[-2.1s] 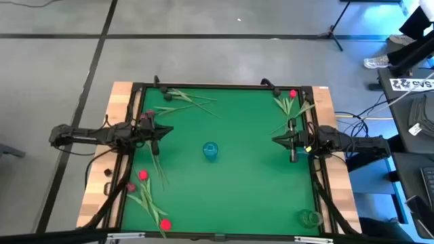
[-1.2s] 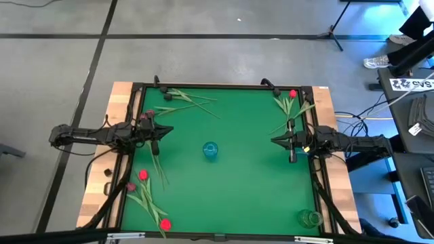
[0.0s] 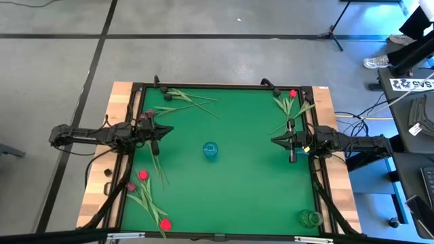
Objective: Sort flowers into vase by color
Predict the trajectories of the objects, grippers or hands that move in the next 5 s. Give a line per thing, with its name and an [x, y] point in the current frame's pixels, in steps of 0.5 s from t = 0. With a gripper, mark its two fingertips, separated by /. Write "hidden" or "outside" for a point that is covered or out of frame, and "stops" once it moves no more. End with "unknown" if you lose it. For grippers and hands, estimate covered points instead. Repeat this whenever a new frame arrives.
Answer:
robot's left gripper: [174, 128]/[174, 128] [174, 128]/[174, 128] [167, 120]/[167, 120] [168, 123]/[168, 123] [168, 100]/[168, 100] [182, 108]/[182, 108] [180, 104]/[180, 104] [199, 107]/[199, 107] [191, 97]/[191, 97] [182, 92]/[182, 92] [183, 89]/[183, 89]

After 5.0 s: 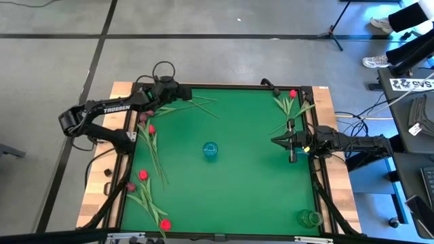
black tulip: [187, 102] [187, 102] [187, 102] [187, 102] [184, 102] [181, 105] [179, 106] [178, 105] [181, 106] [183, 107] [188, 108]
robot's left gripper: [183, 89]/[183, 89] [169, 93]/[169, 93] [171, 96]/[174, 94] [173, 101]/[177, 97] [169, 96]/[172, 92] [161, 101]/[165, 98] [169, 101]/[173, 98] [166, 99]/[170, 96] [170, 98]/[170, 98] [177, 93]/[177, 93] [194, 93]/[195, 93]

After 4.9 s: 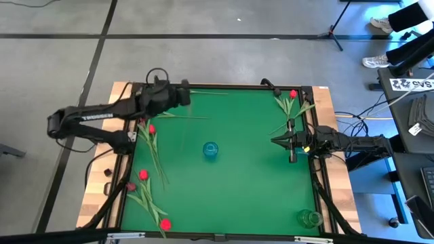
black tulip: [186, 108] [195, 108] [201, 116] [203, 117] [205, 120] [205, 122] [209, 120] stops
robot's left gripper: [191, 91]/[191, 91] [201, 100]/[201, 100] [204, 111]/[204, 111] [205, 110]/[205, 110] [207, 113]/[207, 113] [206, 118]/[208, 121] [200, 127]/[203, 132] [175, 122]/[181, 125] [171, 97]/[177, 97] [175, 92]/[180, 90] [177, 88]/[181, 85]

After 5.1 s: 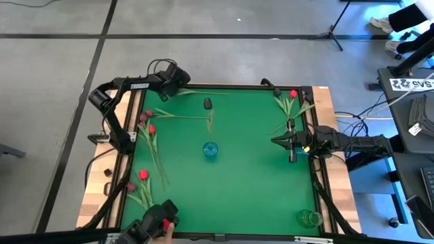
black tulip: [191, 91] [191, 91] [189, 94] [186, 98] [183, 101] [182, 112] [181, 125] [193, 127] [199, 123] [202, 130] [204, 131]
robot's left gripper: [179, 90]/[183, 87] [179, 92]/[182, 89] [178, 91]/[180, 90] [179, 96]/[179, 96] [179, 87]/[179, 87] [171, 92]/[171, 92] [183, 123]/[183, 123] [193, 126]/[193, 126] [197, 119]/[197, 119] [201, 126]/[201, 126] [205, 129]/[205, 129]

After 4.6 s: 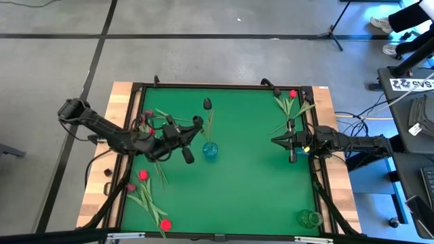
black tulip: [203, 131] [204, 131] [205, 131] [204, 131] [205, 128] [203, 120] stops
robot's left gripper: [202, 126]/[202, 126] [205, 128]/[205, 128] [205, 127]/[205, 127] [203, 131]/[206, 135] [191, 136]/[194, 142] [185, 155]/[187, 161] [188, 153]/[190, 159] [190, 156]/[193, 162] [191, 149]/[192, 151] [185, 165]/[185, 165] [186, 164]/[186, 164]
robot's right gripper: [271, 141]/[271, 140] [271, 141]/[271, 140] [271, 141]/[271, 140] [271, 141]/[271, 140] [271, 141]/[271, 140] [271, 141]/[271, 140] [271, 141]/[271, 140] [276, 131]/[276, 130] [275, 101]/[276, 101] [273, 98]/[278, 97] [279, 96]/[285, 96]

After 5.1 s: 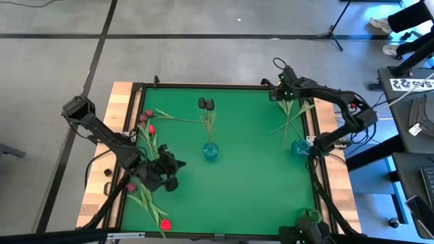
black tulip: [283, 110] [283, 110] [283, 112] [283, 113] [283, 113] [277, 109] [254, 100] [241, 110] [232, 125] [222, 120] [214, 129]
robot's right gripper: [279, 95]/[284, 95] [278, 94]/[281, 95] [274, 101]/[277, 101] [269, 103]/[272, 102] [271, 105]/[274, 104] [269, 94]/[269, 94] [248, 85]/[248, 85] [243, 119]/[243, 119] [226, 120]/[226, 120] [219, 114]/[219, 114] [211, 122]/[212, 122]

